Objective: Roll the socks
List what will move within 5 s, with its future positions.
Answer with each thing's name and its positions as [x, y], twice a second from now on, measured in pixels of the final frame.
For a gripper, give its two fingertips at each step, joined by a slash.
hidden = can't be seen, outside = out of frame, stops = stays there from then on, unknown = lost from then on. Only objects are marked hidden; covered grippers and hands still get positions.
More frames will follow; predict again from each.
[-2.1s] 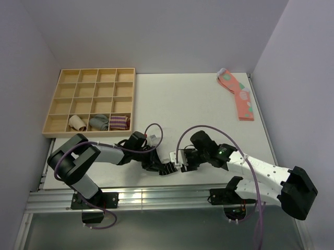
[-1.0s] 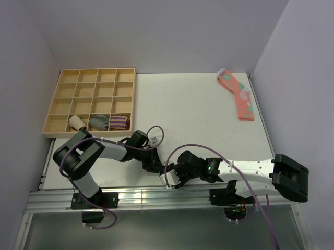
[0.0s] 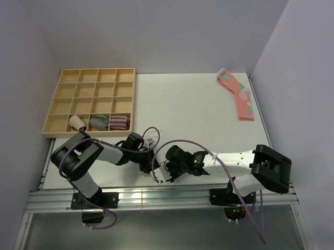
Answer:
robot's left gripper: [161, 173]/[163, 172] [157, 164]/[160, 162] [150, 161]/[155, 160] [151, 165]/[156, 165] [159, 168]/[165, 170] [158, 169]/[166, 171] [164, 164]/[171, 168] [164, 168]/[171, 173] [166, 168]/[173, 174] [168, 168]/[175, 174] [170, 168]/[177, 175]
robot's right gripper: [169, 170]/[168, 167] [170, 168]/[169, 166] [173, 171]/[172, 169] [175, 170]/[174, 168] [175, 171]/[174, 169] [175, 171]/[174, 169] [174, 171]/[174, 170] [174, 171]/[174, 170] [175, 171]/[175, 170] stops

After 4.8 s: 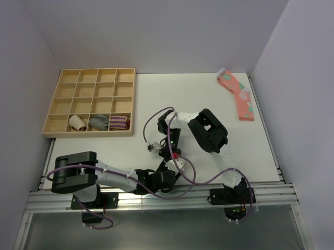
robot's left gripper: [169, 168]/[176, 174] [172, 169]/[179, 175] [175, 169]/[180, 175] [178, 170]/[182, 174] [182, 169]/[186, 173] [180, 168]/[184, 171] [158, 157]/[162, 158] [128, 131]/[133, 130] [79, 115]/[82, 112] [53, 130]/[54, 127] [53, 127]/[55, 124]
robot's right gripper: [176, 172]/[176, 171] [178, 172]/[178, 171] [179, 171]/[180, 171] [180, 170]/[181, 168] [175, 156]/[177, 153] [177, 128]/[180, 125] [181, 118]/[184, 115] [183, 115]/[186, 112] [183, 114]/[186, 112] [183, 120]/[186, 117] [182, 120]/[185, 117]

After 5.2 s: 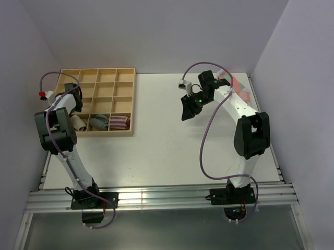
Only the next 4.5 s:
robot's left gripper: [54, 126]/[56, 123] [57, 126]/[59, 123] [58, 126]/[60, 124] [60, 126]/[62, 124] [60, 128]/[65, 123] [62, 128]/[68, 121] [60, 128]/[68, 119] [57, 113]/[66, 104] [112, 99]/[125, 94] [147, 113]/[160, 112]
robot's right gripper: [182, 120]/[185, 117] [180, 120]/[183, 118] [178, 121]/[181, 118] [178, 123]/[181, 120] [178, 124]/[180, 121] [177, 124]/[180, 121] [177, 125]/[179, 122] [176, 123]/[179, 120] [180, 111]/[189, 103] [194, 110]/[205, 102]

